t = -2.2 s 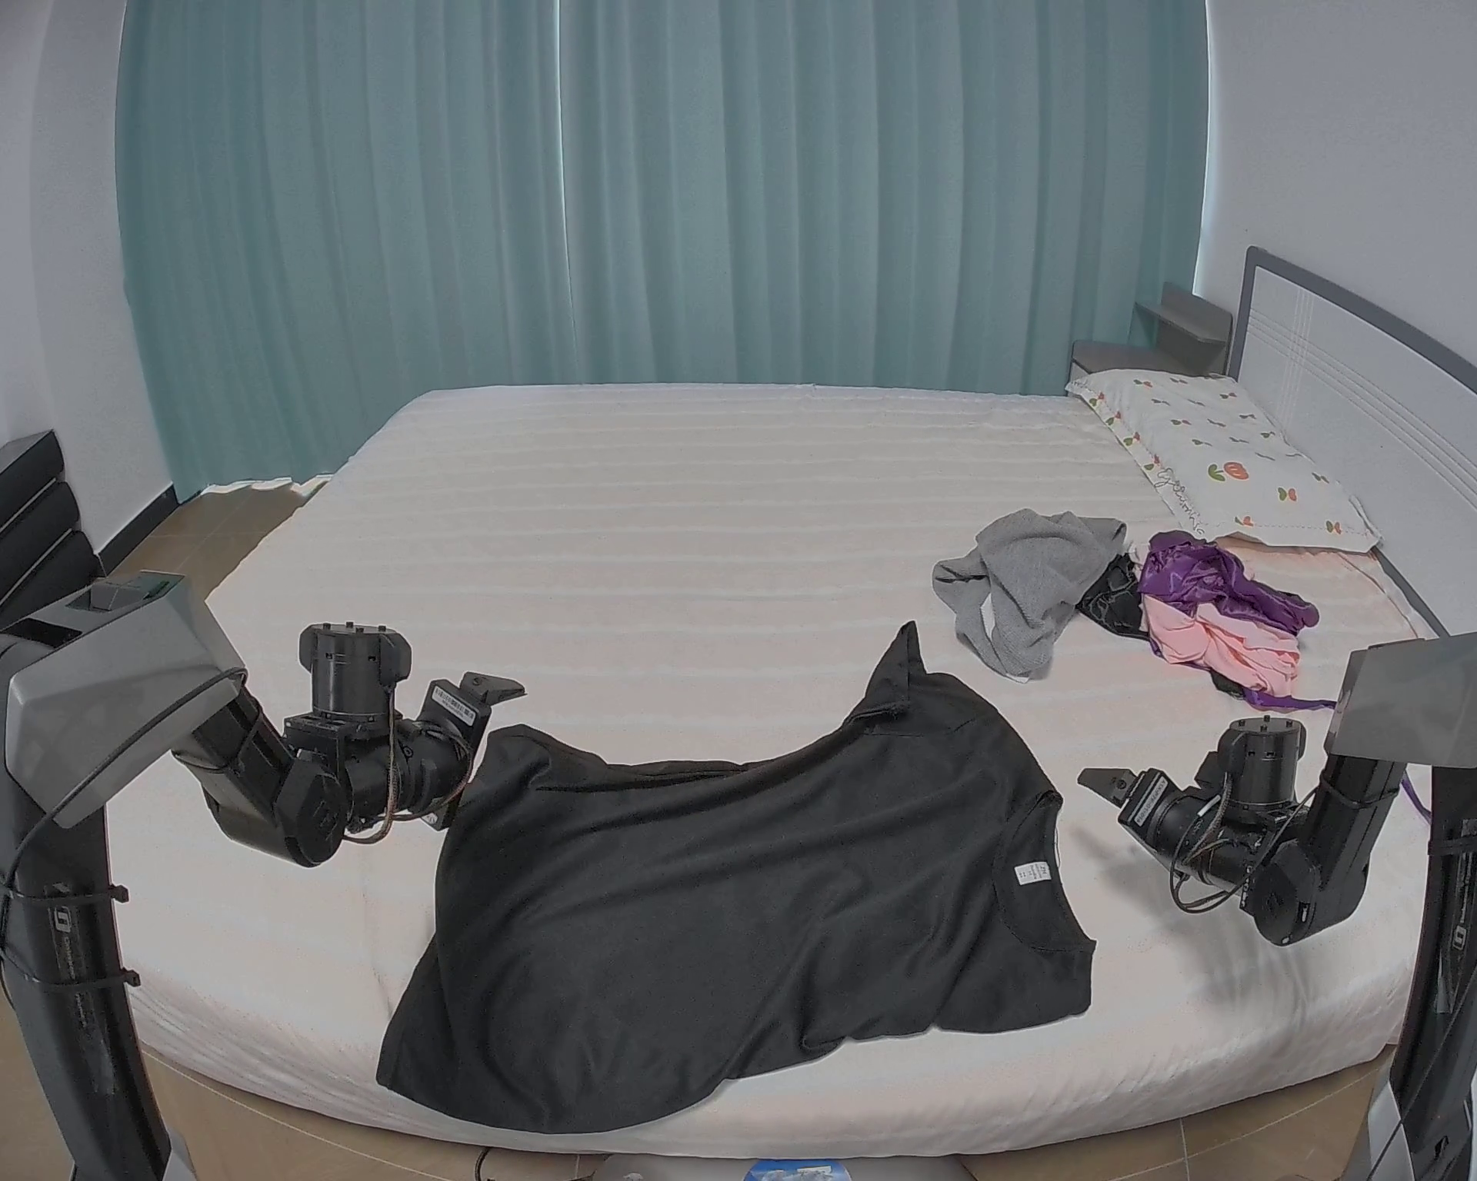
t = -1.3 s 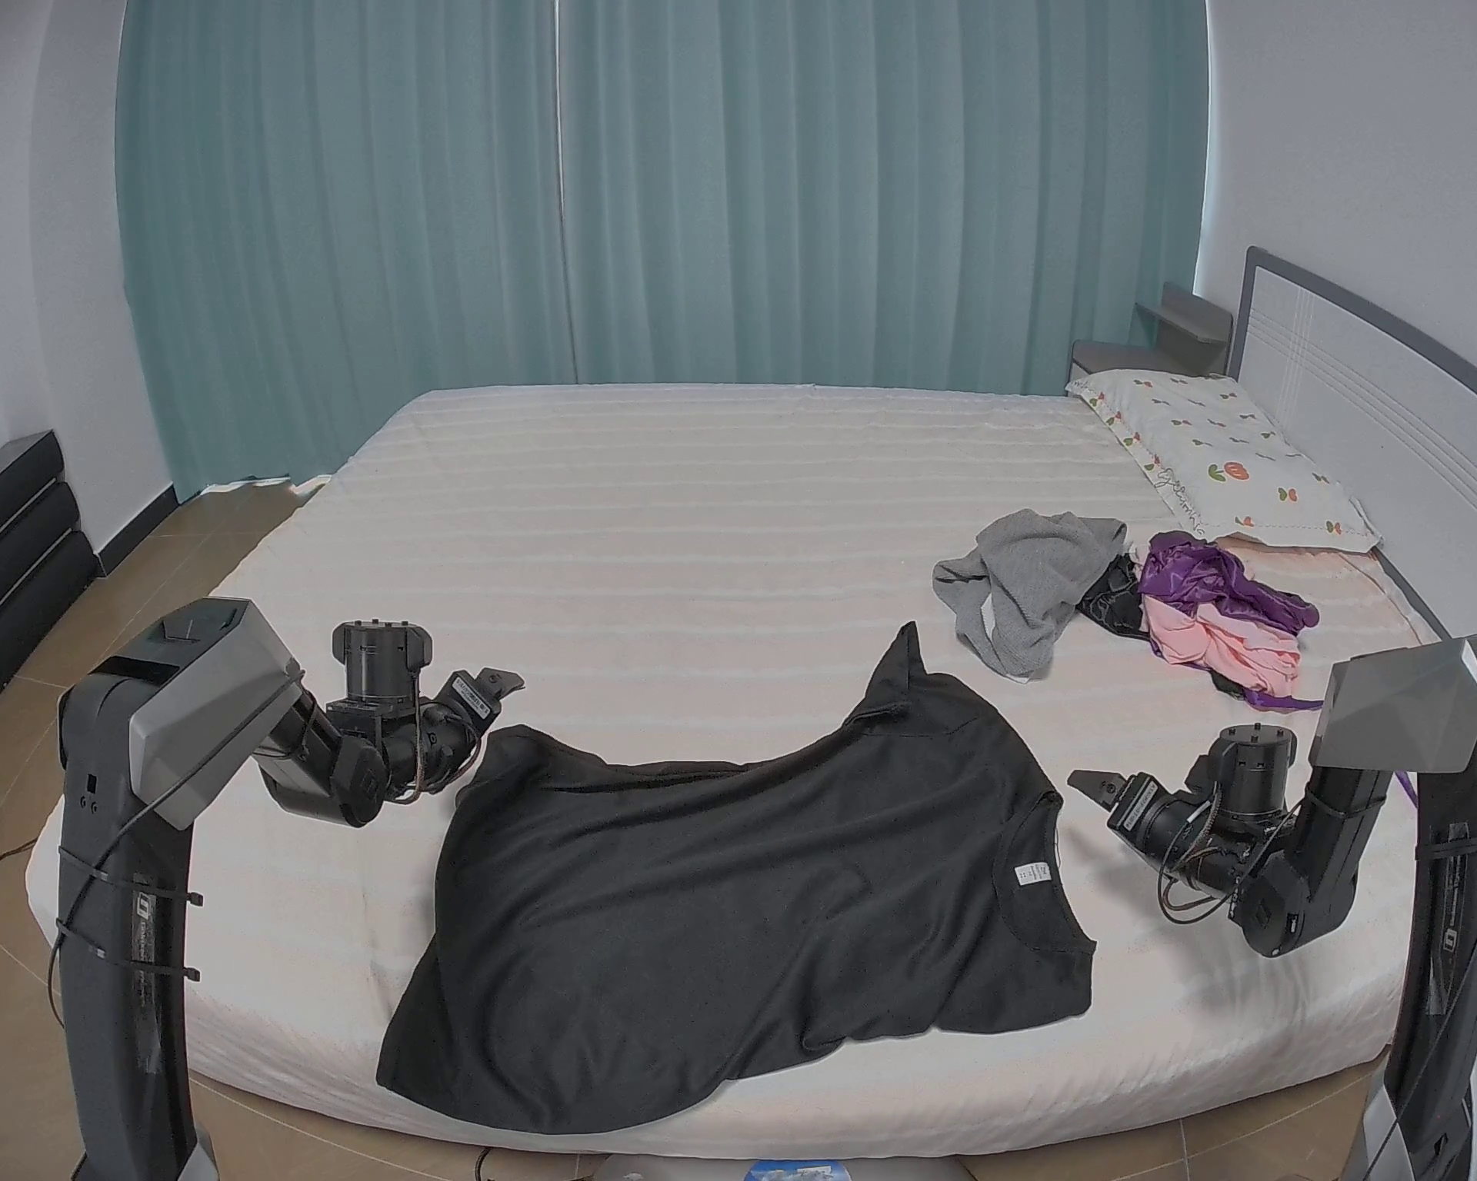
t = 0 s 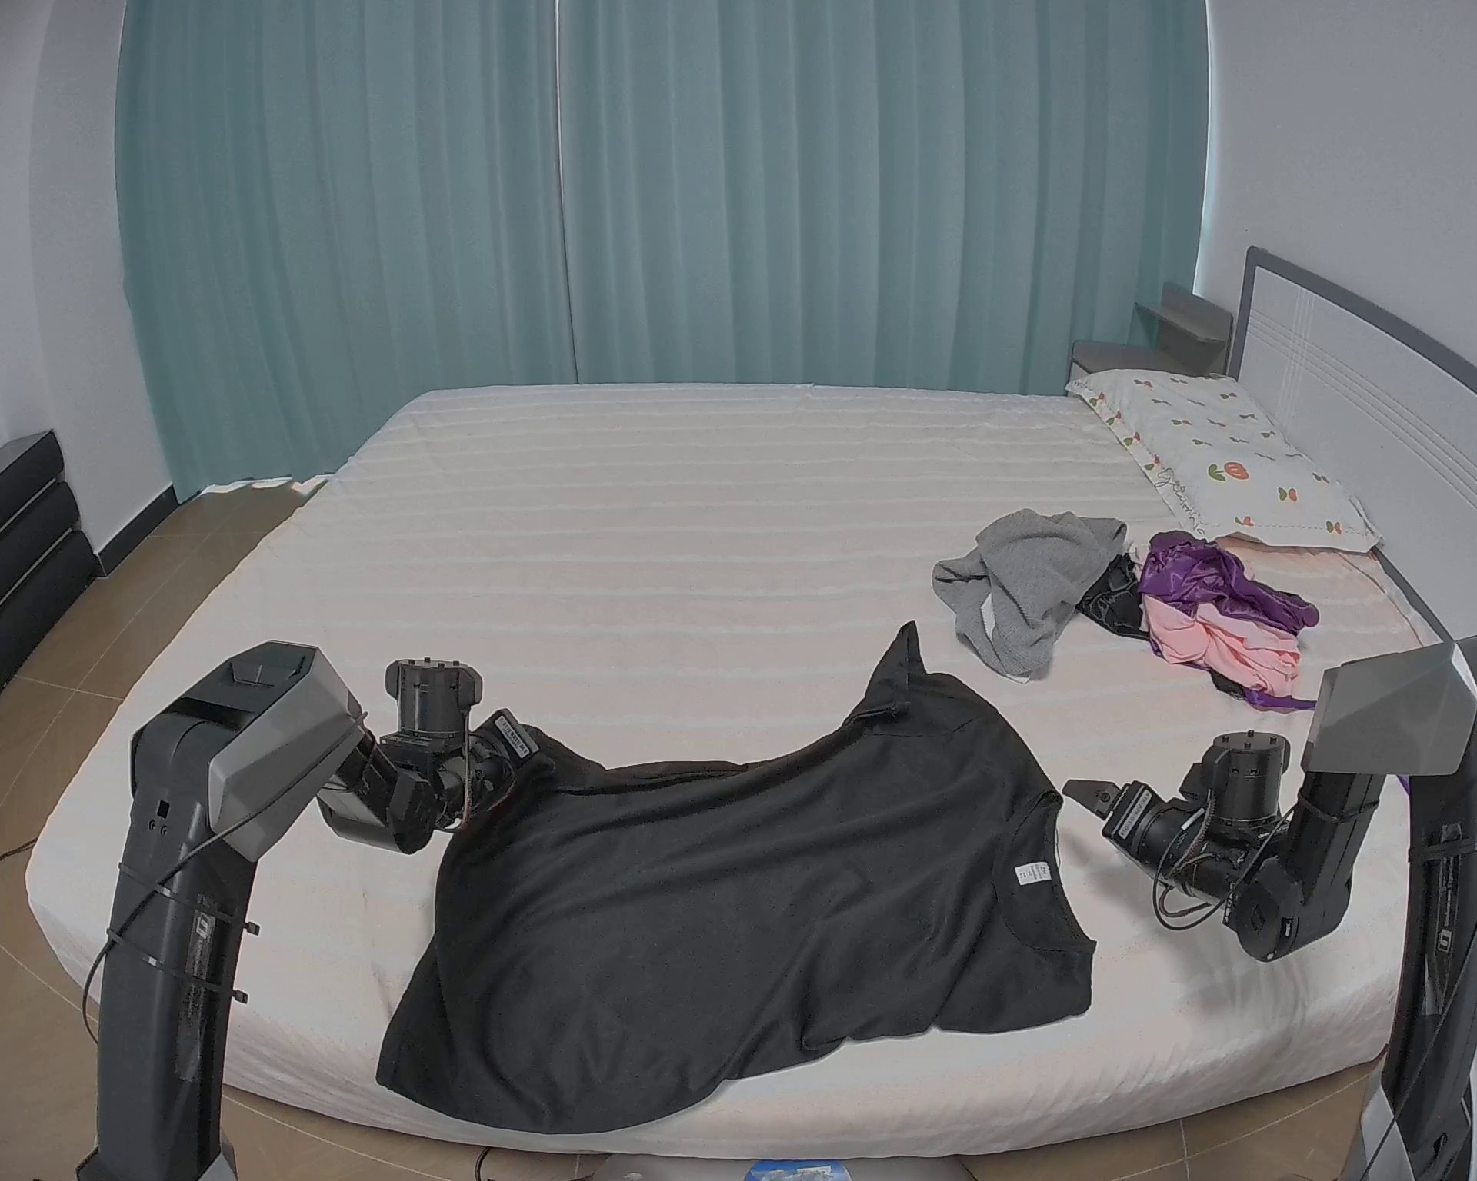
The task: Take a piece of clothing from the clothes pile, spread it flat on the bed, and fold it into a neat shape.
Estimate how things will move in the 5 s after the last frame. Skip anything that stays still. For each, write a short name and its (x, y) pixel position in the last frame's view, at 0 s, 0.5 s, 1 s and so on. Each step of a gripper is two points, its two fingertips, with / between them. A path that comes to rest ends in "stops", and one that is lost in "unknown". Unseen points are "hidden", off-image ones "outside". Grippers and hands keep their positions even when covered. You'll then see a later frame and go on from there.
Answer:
black T-shirt: (738, 897) (733, 884) (729, 877) (729, 878) (729, 879) (729, 879) (727, 838) stops
robot's left gripper: (505, 755)/(520, 743) (471, 681)/(474, 677) (455, 668)/(458, 664) (456, 685)/(459, 681) (460, 693)/(463, 689) (462, 693)/(465, 689) (453, 658)/(455, 654) (447, 639)/(449, 635) (443, 691)/(481, 632) (427, 729)/(469, 659) (402, 835)/(444, 752)
robot's right gripper: (1068, 790)/(1123, 838) (1066, 776)/(1120, 825) (1026, 753)/(1089, 795) (978, 700)/(1041, 736) (949, 701)/(1013, 734) (980, 717)/(984, 719) (1017, 640)/(1021, 642) (1014, 625)/(1017, 627) (974, 653)/(1034, 687) (1001, 686)/(1066, 726) (1021, 757)/(1087, 807)

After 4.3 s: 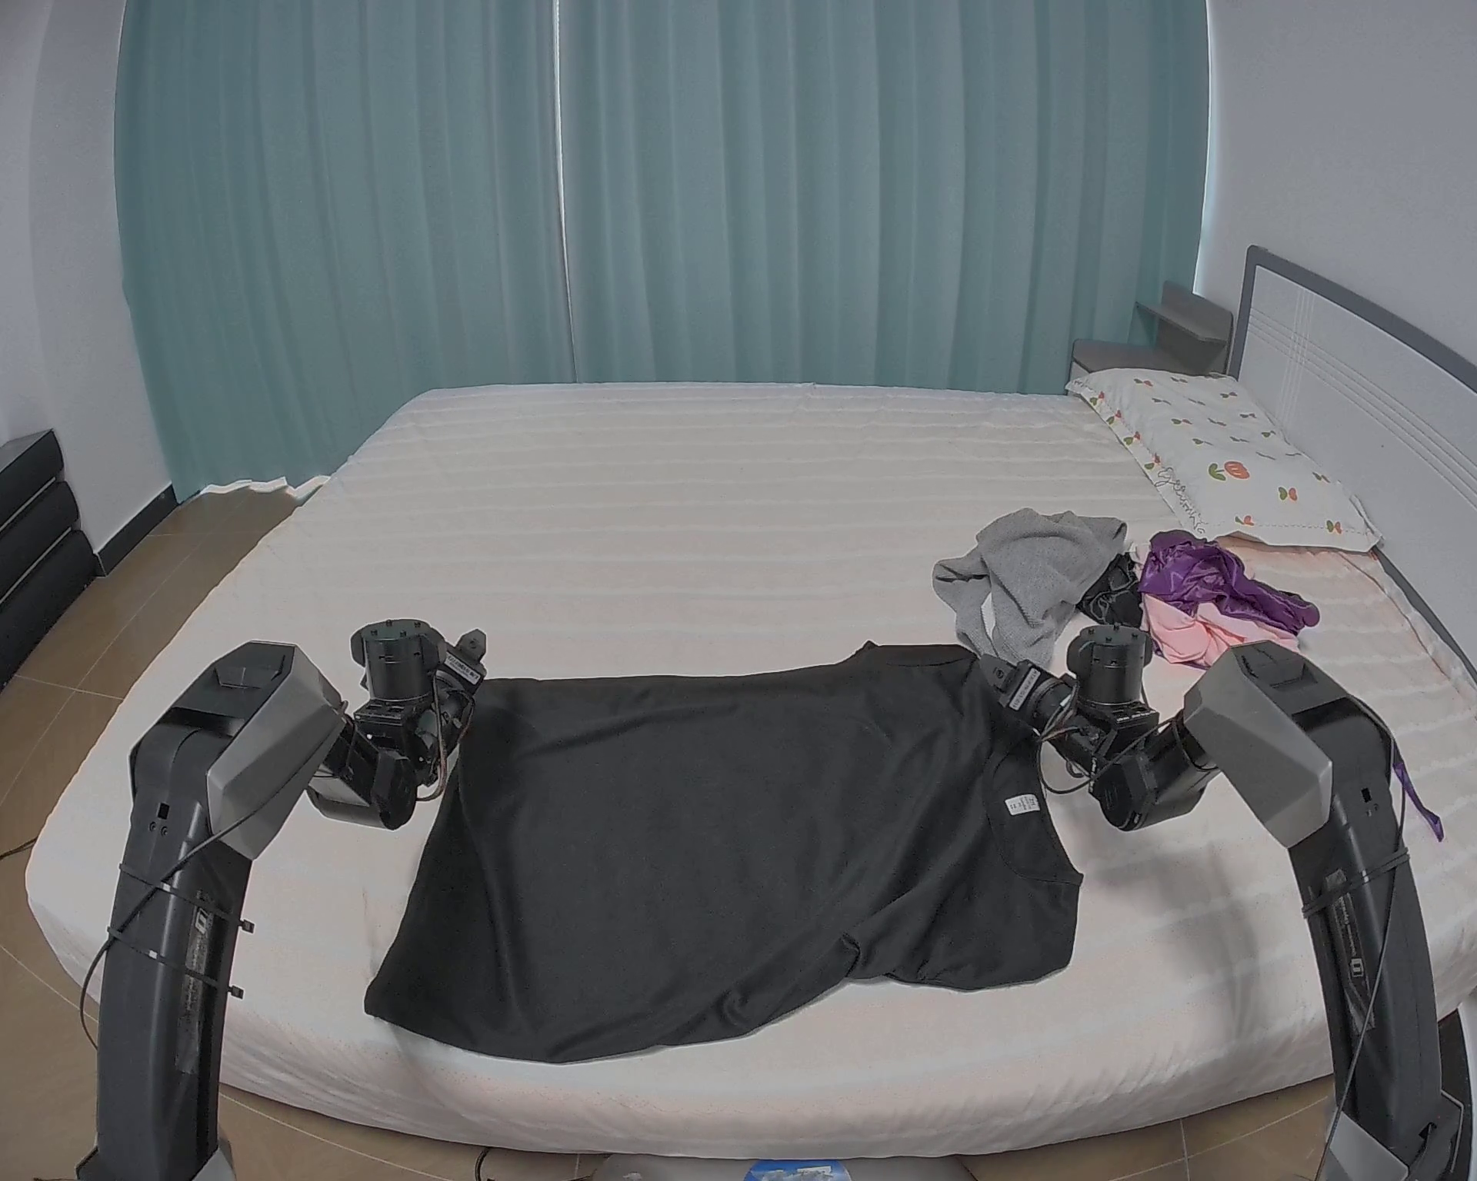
black T-shirt: (729, 844) (729, 843) (729, 842) (732, 794) stops
robot's left gripper: (434, 707)/(477, 640) (414, 779)/(458, 701) (398, 865)/(436, 776) (394, 877)/(439, 793) (398, 913)/(454, 838) (383, 939)/(452, 880) (387, 934)/(451, 888) (402, 898)/(407, 894) (394, 882)/(399, 878) stops
robot's right gripper: (988, 662)/(1052, 700) (1017, 733)/(1083, 779) (1023, 784)/(1081, 843) (1021, 803)/(1079, 860) (1020, 807)/(1079, 864) (1020, 808)/(1079, 865) (1021, 807)/(1079, 864) (1019, 809)/(1078, 866) (1002, 861)/(1071, 905) (990, 859)/(1059, 901) (1007, 859)/(1030, 874)

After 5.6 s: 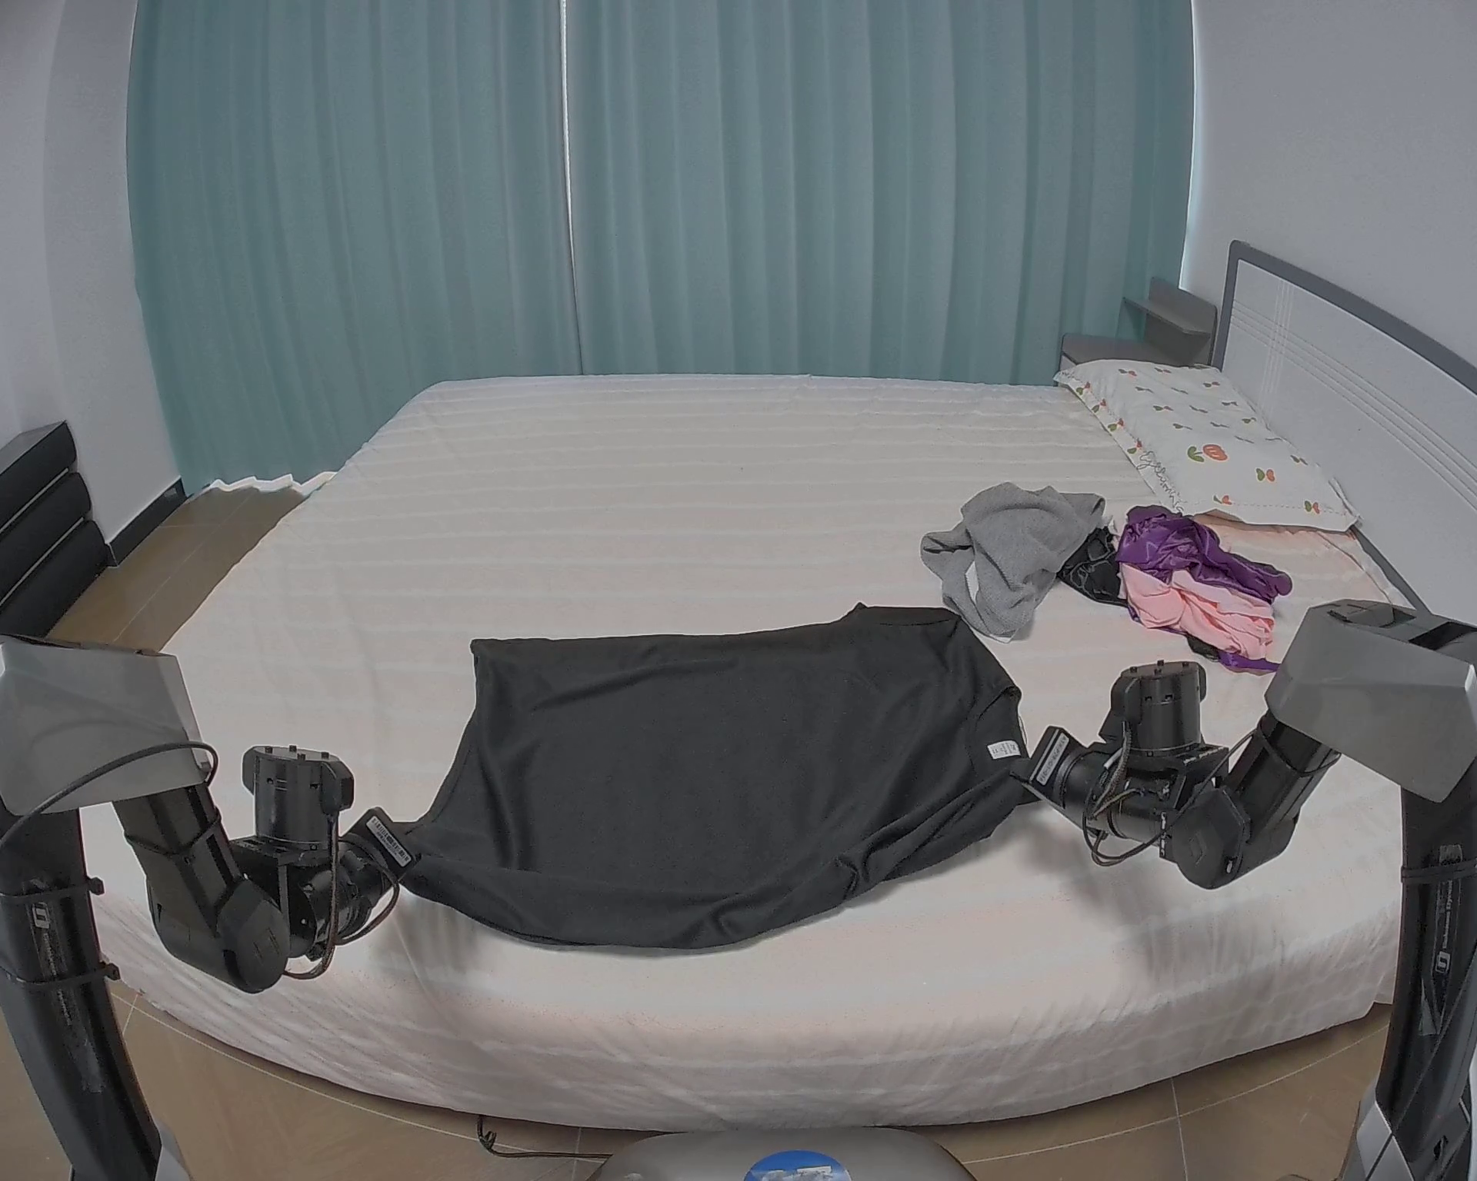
black T-shirt: (722, 773) (725, 754) (729, 743) (732, 736) (732, 737) (732, 740) (732, 740) (732, 740) (732, 740) (734, 744) (743, 764)
robot's left gripper: (389, 859)/(393, 854) (373, 824)/(377, 819) (353, 805)/(357, 800) (357, 773)/(361, 767) (361, 779)/(364, 774) (362, 786)/(365, 781) stops
robot's right gripper: (1019, 772)/(1023, 775) (1007, 712)/(1011, 715) (1022, 712)/(1026, 715) (990, 675)/(994, 678) (964, 691)/(968, 694) (944, 685)/(1011, 734) (936, 747)/(1008, 790) (919, 773)/(992, 814) (908, 773)/(981, 813) (939, 795)/(944, 797) (987, 816)/(991, 818)

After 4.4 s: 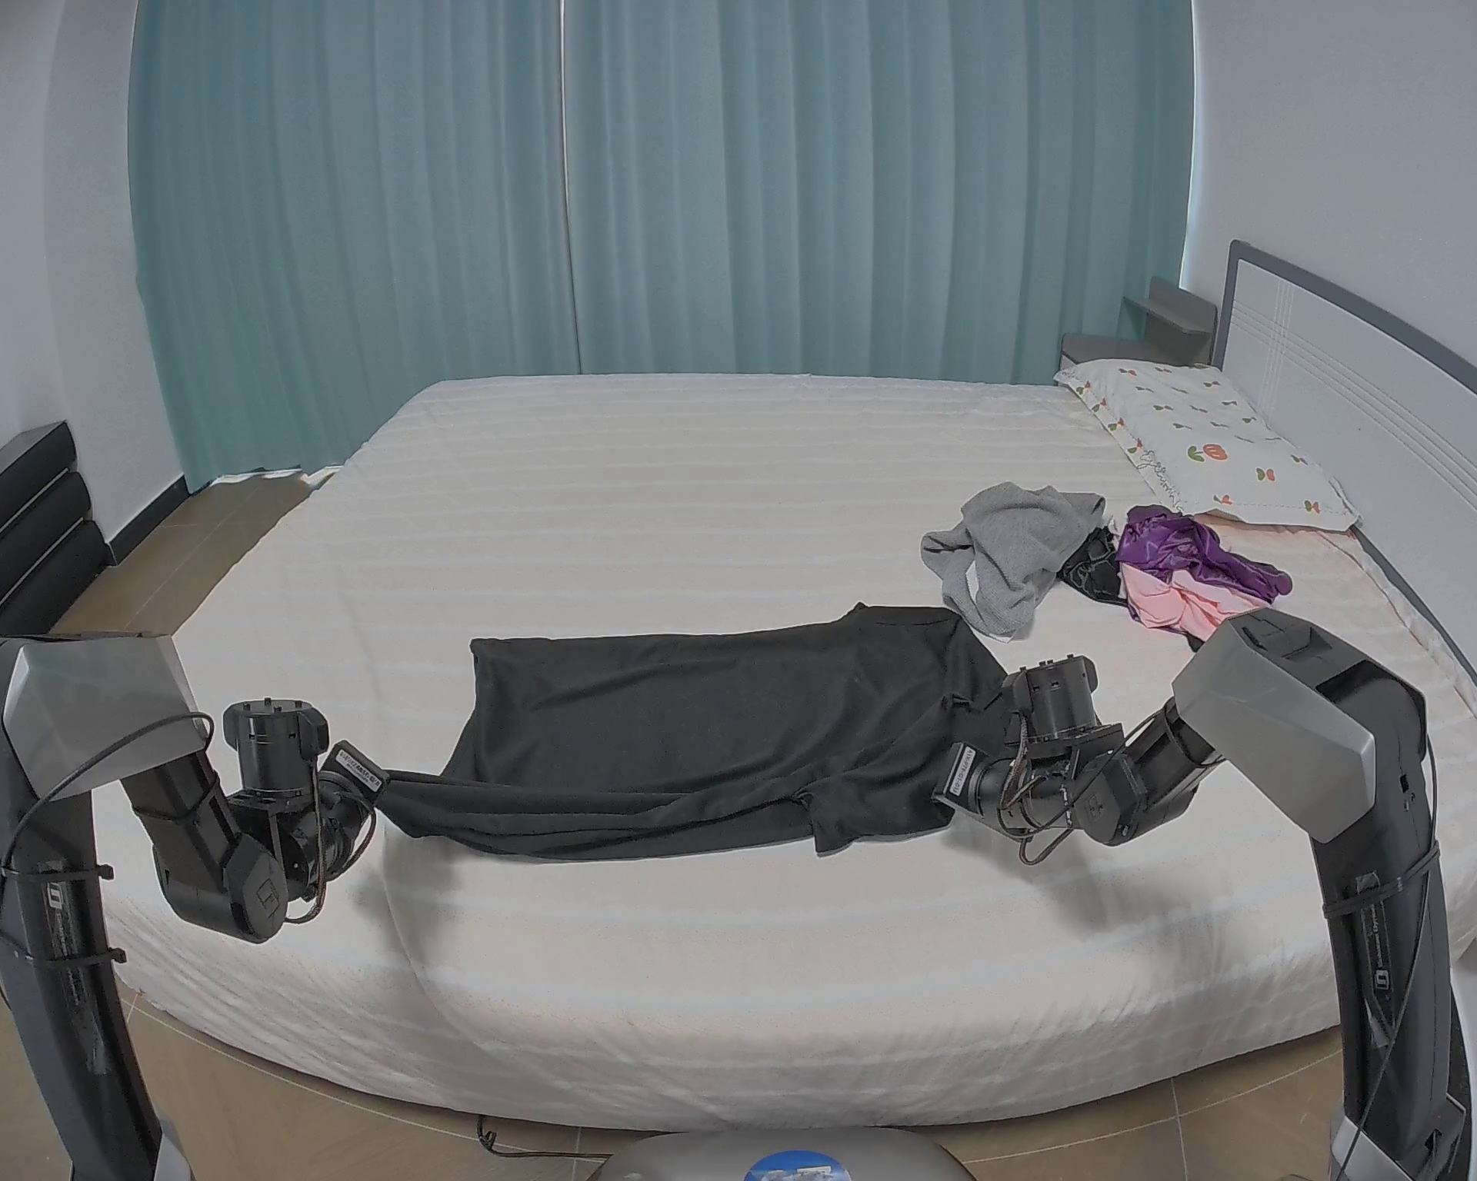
black T-shirt: (732, 740) (741, 760) (751, 780) (758, 798) (754, 808) (753, 812) (758, 814) (770, 826) stops
robot's left gripper: (363, 788)/(366, 783) (363, 793)/(367, 787) (372, 833)/(376, 829) (381, 890)/(387, 886) (398, 904)/(404, 901) (402, 908)/(408, 904) (396, 909)/(402, 906) (379, 920)/(385, 918) (349, 956)/(423, 927) (345, 923)/(428, 879) (384, 889)/(447, 819)
robot's right gripper: (938, 795)/(944, 798) (973, 806)/(977, 808) (1054, 890)/(1058, 892) (1104, 965)/(1108, 965) (1036, 927)/(1115, 932) (1008, 895)/(1081, 905) (1083, 926)/(1087, 926) (1103, 965)/(1107, 965) (1066, 960)/(1119, 963) (1020, 831)/(1083, 881) (1008, 808)/(1068, 863)

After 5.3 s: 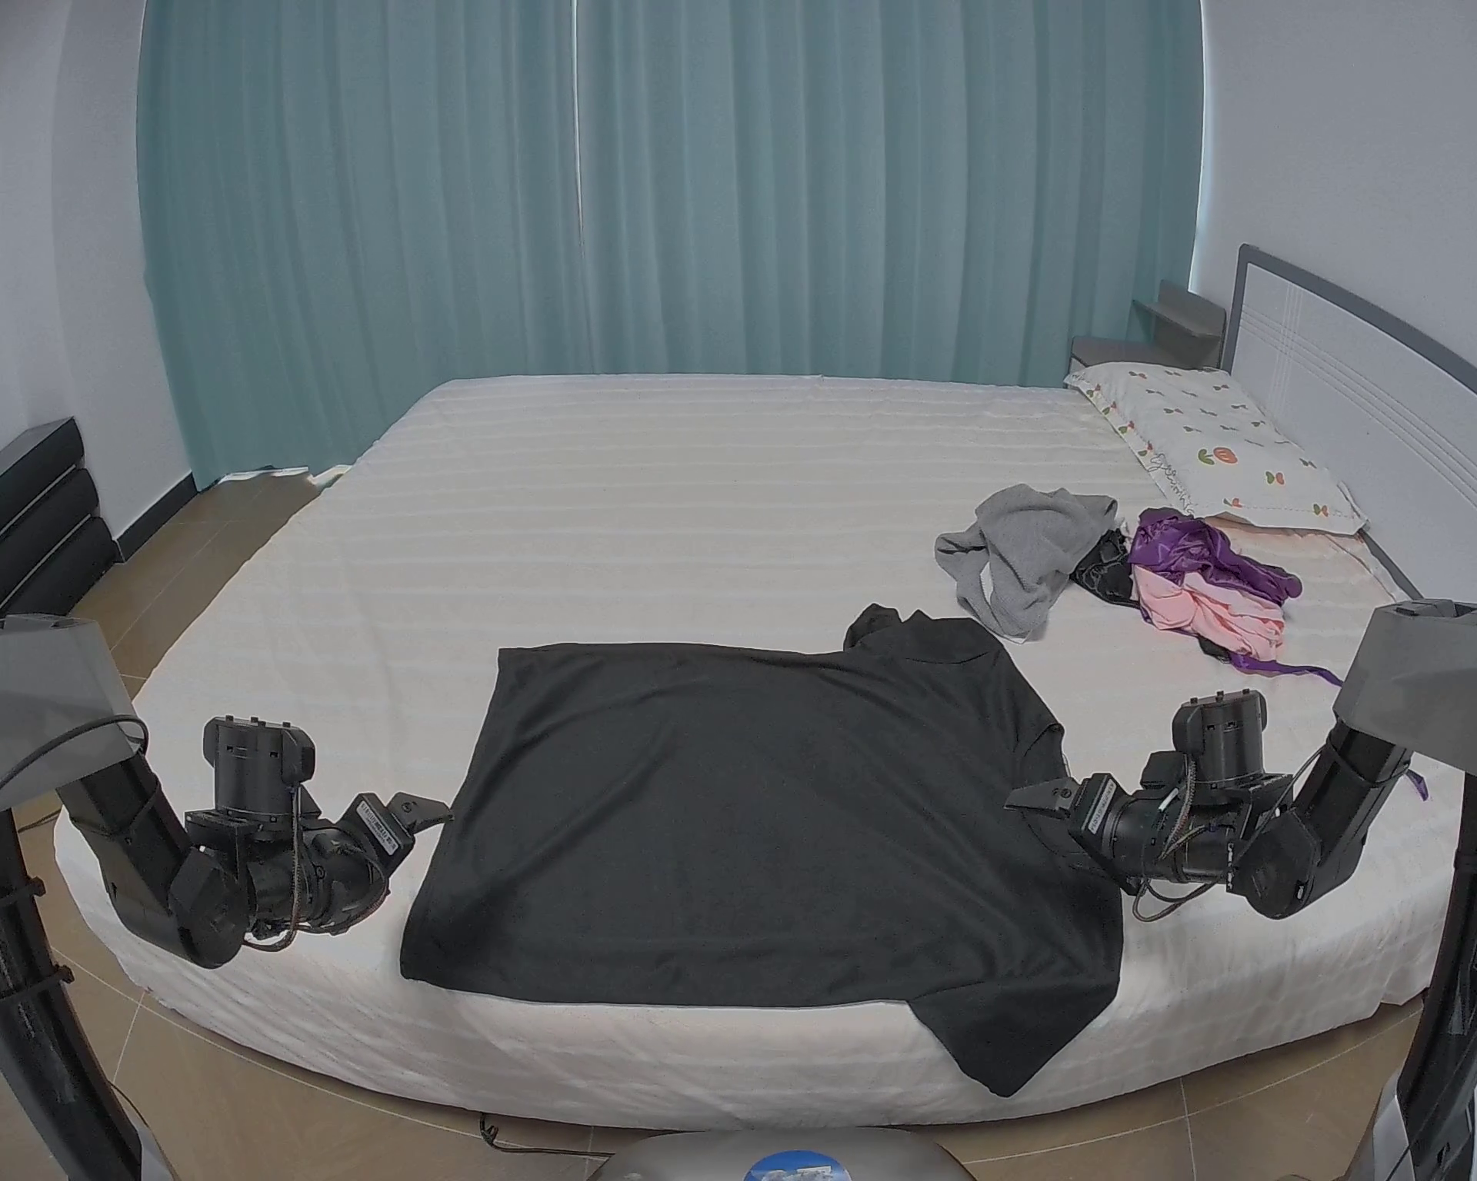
black T-shirt: (782, 835) (795, 861) (804, 889) (805, 913) stops
robot's left gripper: (387, 889)/(447, 816) (388, 890)/(449, 817) (393, 888)/(451, 812) (397, 895)/(456, 819) (398, 896)/(456, 820) (397, 897)/(456, 821) (399, 902)/(458, 827) (401, 890)/(460, 816) (421, 785)/(475, 712) (463, 714)/(516, 648) (489, 741)/(546, 684)
robot's right gripper: (1014, 803)/(1072, 860) (1017, 799)/(1074, 856) (1020, 797)/(1078, 853) (1021, 776)/(1080, 831) (1014, 707)/(1077, 755) (1001, 684)/(1064, 724) (1013, 694)/(1060, 723) (1057, 692)/(1060, 694) stops

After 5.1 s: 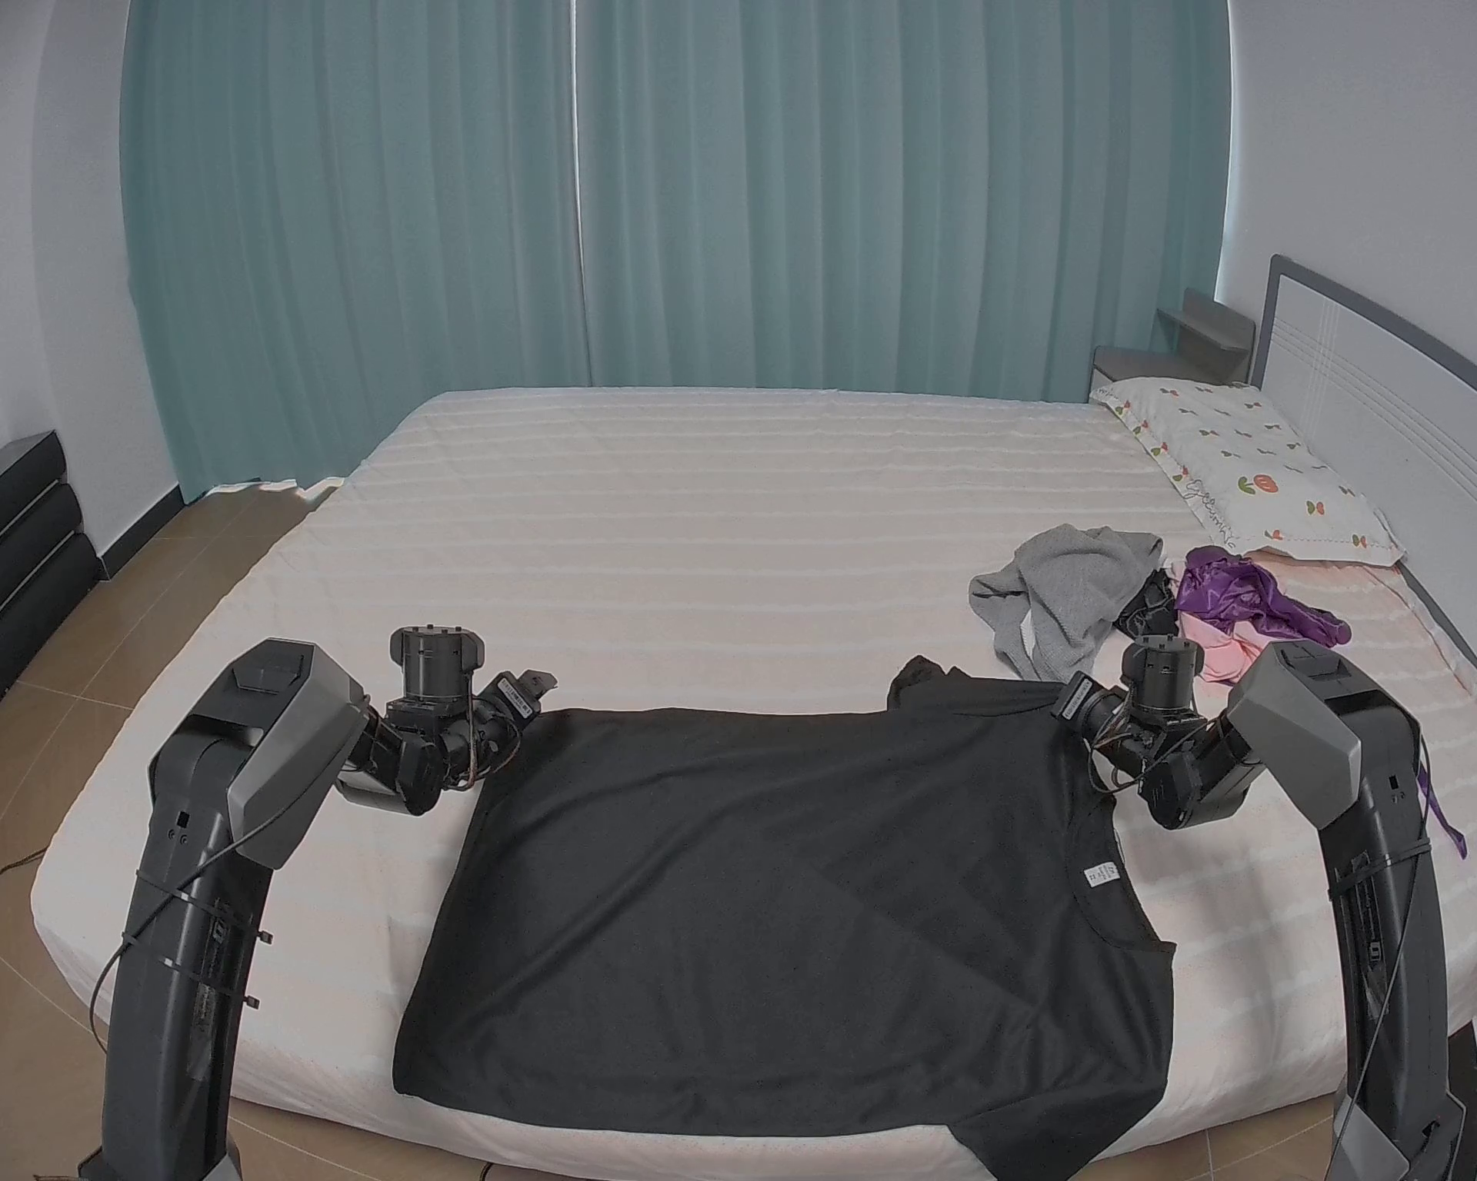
black T-shirt: (805, 923) (805, 923) (800, 918) (794, 913) (789, 909) (789, 909) (789, 887) (792, 845) (790, 829) (766, 835) (766, 835)
robot's left gripper: (494, 741)/(551, 685) (517, 712)/(521, 709) (477, 674)/(480, 671) (474, 682)/(477, 678) (451, 724)/(500, 662) (421, 770)/(468, 697) (412, 907)/(461, 825) (415, 945)/(462, 859) (419, 946)/(467, 860) (383, 932)/(450, 877) (388, 931)/(462, 897)
robot's right gripper: (1068, 696)/(1072, 698) (1068, 692)/(1071, 694) (1071, 655)/(1074, 657) (1052, 645)/(1056, 648) (1030, 653)/(1088, 693) (1052, 716)/(1111, 765) (1067, 769)/(1122, 832) (1070, 813)/(1122, 877) (1063, 824)/(1117, 886) (1053, 839)/(1110, 898) (1050, 842)/(1108, 900)

